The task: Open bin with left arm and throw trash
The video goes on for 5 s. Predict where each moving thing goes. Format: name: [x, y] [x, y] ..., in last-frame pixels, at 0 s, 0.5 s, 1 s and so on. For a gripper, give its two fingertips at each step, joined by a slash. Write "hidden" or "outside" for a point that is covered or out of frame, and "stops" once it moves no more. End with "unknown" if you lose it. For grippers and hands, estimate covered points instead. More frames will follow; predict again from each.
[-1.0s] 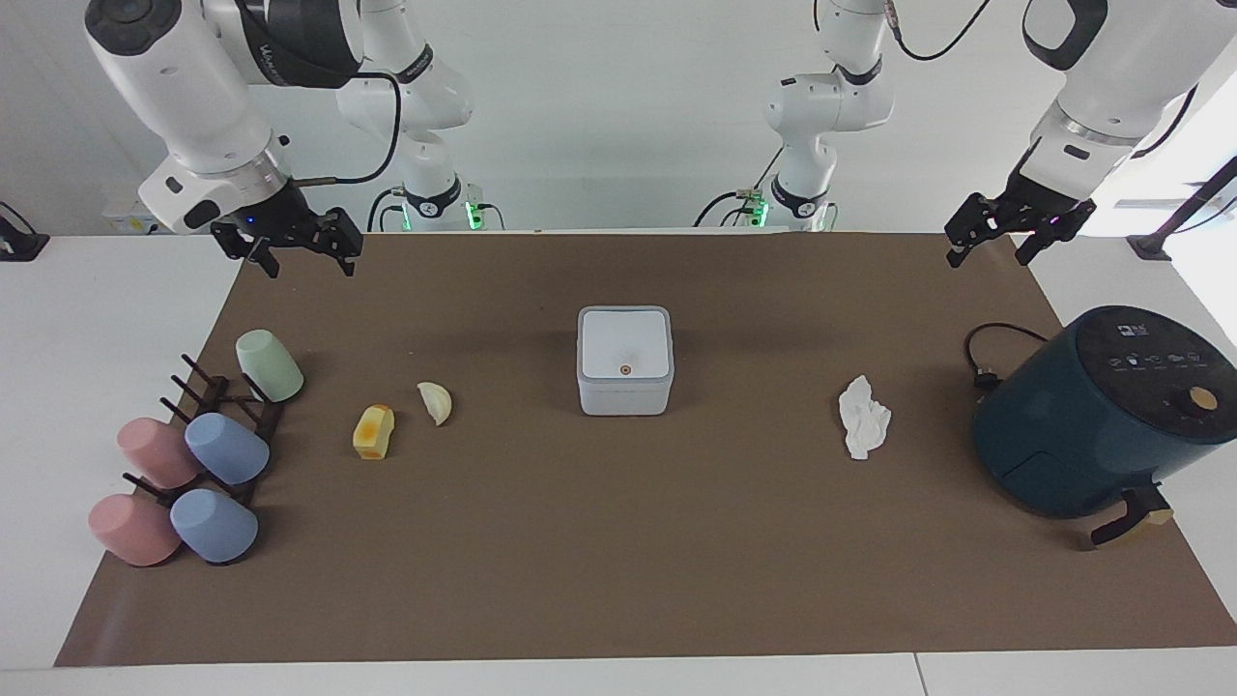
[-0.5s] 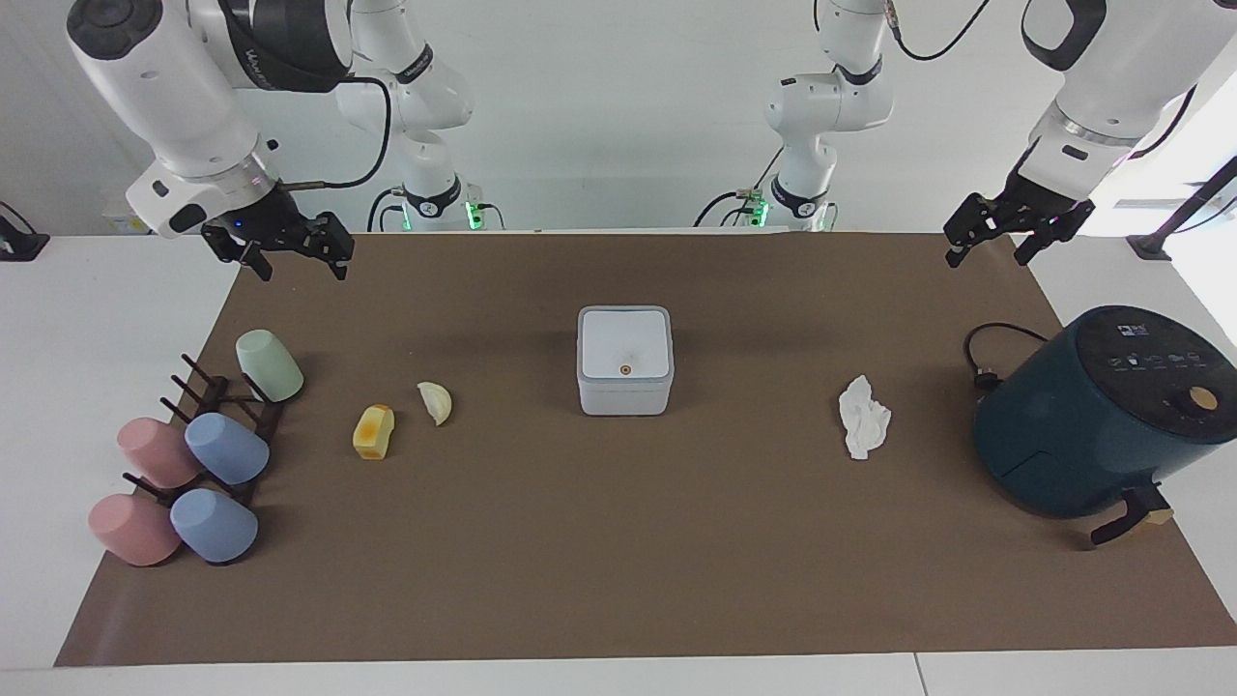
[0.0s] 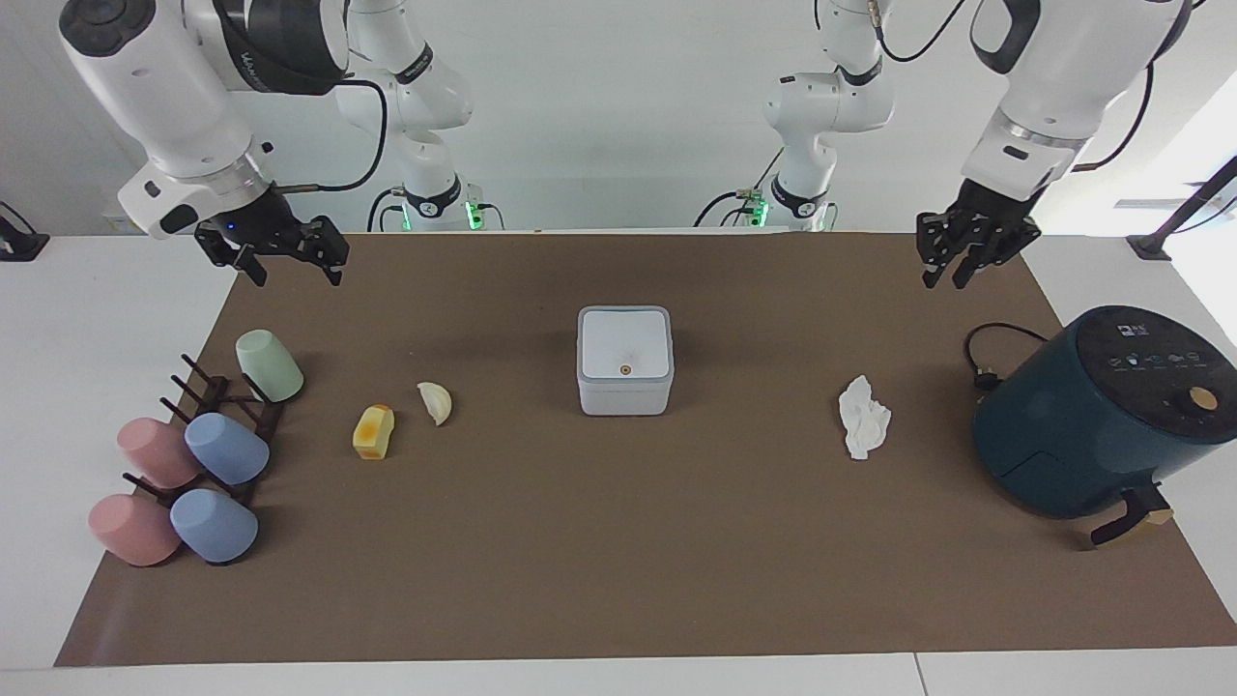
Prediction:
yellow food chunk: [373, 431] [373, 431] [373, 431] [373, 431] [373, 431] [375, 435] [487, 379] [589, 346] [616, 349] stops
left gripper: [261, 284]/[336, 284] [282, 320]/[355, 319] [321, 383]/[388, 380] [343, 414]/[407, 412] [352, 424]/[402, 422] [363, 422]/[389, 418] [477, 360]/[502, 358] [583, 327]/[609, 327] [609, 330]/[634, 329] [606, 327]/[641, 329] [589, 338]/[621, 342]
right gripper: [930, 286]/[959, 286] [813, 315]/[822, 317] [698, 347]/[705, 347] [635, 367]/[641, 367] [625, 371]/[630, 371] [724, 304]/[732, 304] [807, 311]/[856, 307] [866, 306]/[929, 302] [917, 304]/[986, 302] [896, 377]/[963, 377] [860, 408]/[917, 408]

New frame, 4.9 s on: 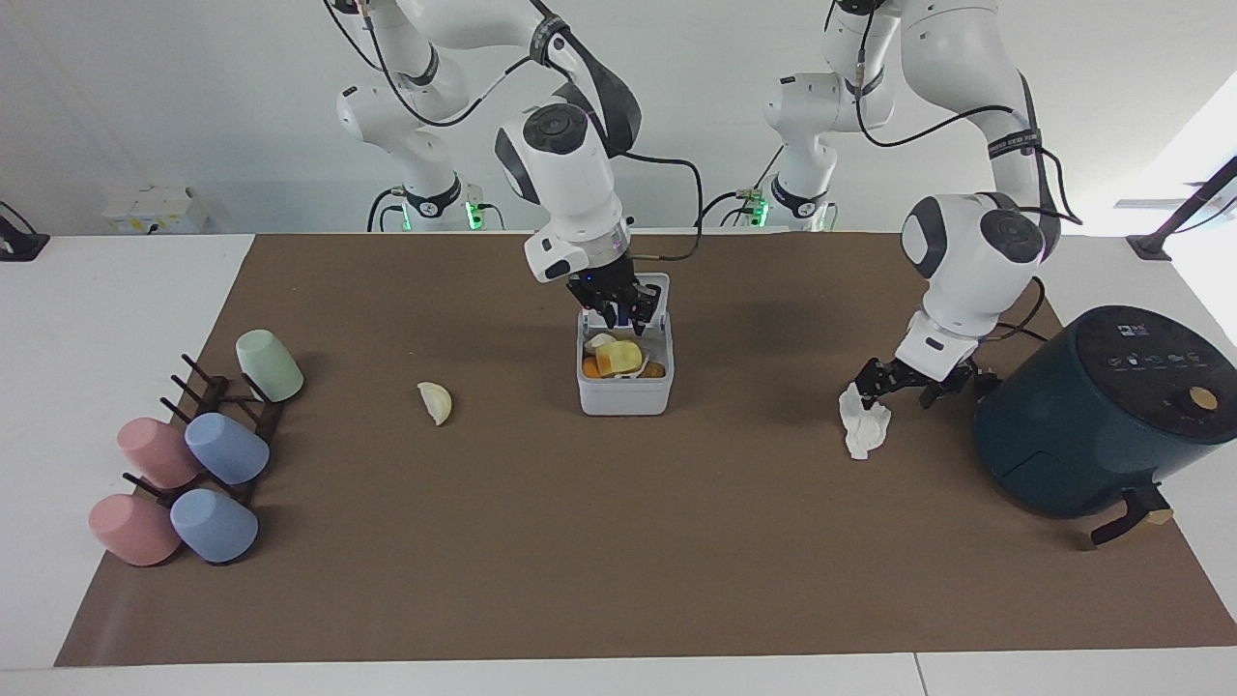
pale dumpling-shaped wedge: [435, 402] [435, 402] [435, 402] [435, 402] [436, 405] hidden hidden [497, 352] [596, 337] [638, 338] [650, 356]
crumpled white tissue: [862, 418] [862, 423] [861, 428] [829, 410] [690, 364] [624, 349] stops
left gripper: [609, 327]/[640, 333] [539, 367]/[574, 367] [473, 412]/[518, 401] [423, 432]/[476, 414] [426, 428]/[457, 416] [438, 419]/[447, 414] [429, 403]/[439, 399] [476, 383]/[489, 370] [587, 363]/[601, 344] [626, 359]/[641, 340] [550, 350]/[606, 345]
right gripper: [864, 406]/[926, 406] [850, 414]/[894, 414] [852, 413]/[871, 413] [824, 391]/[835, 390] [692, 342]/[703, 340] [630, 322]/[640, 322] [632, 330]/[642, 330] [619, 321]/[673, 324] [738, 316]/[801, 318] [822, 315]/[886, 316] [932, 272]/[1001, 272]

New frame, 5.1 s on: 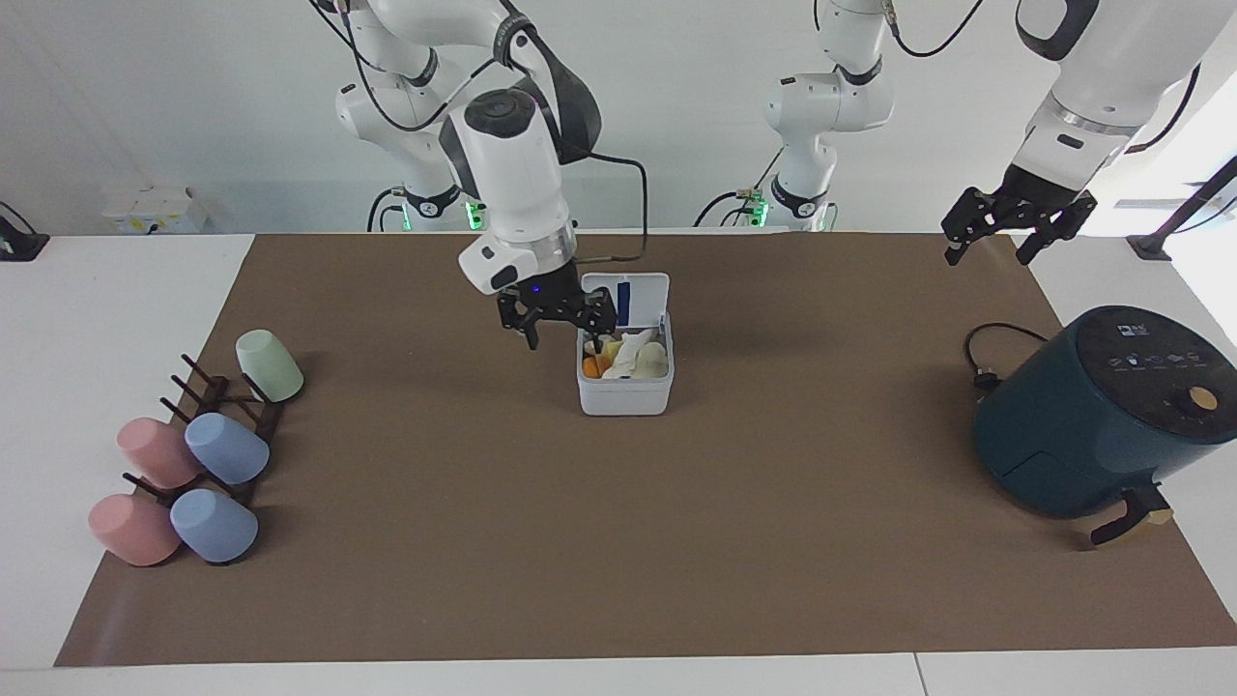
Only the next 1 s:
left gripper: [534, 348]/[597, 346] [352, 294]/[431, 295] [308, 288]/[382, 290]

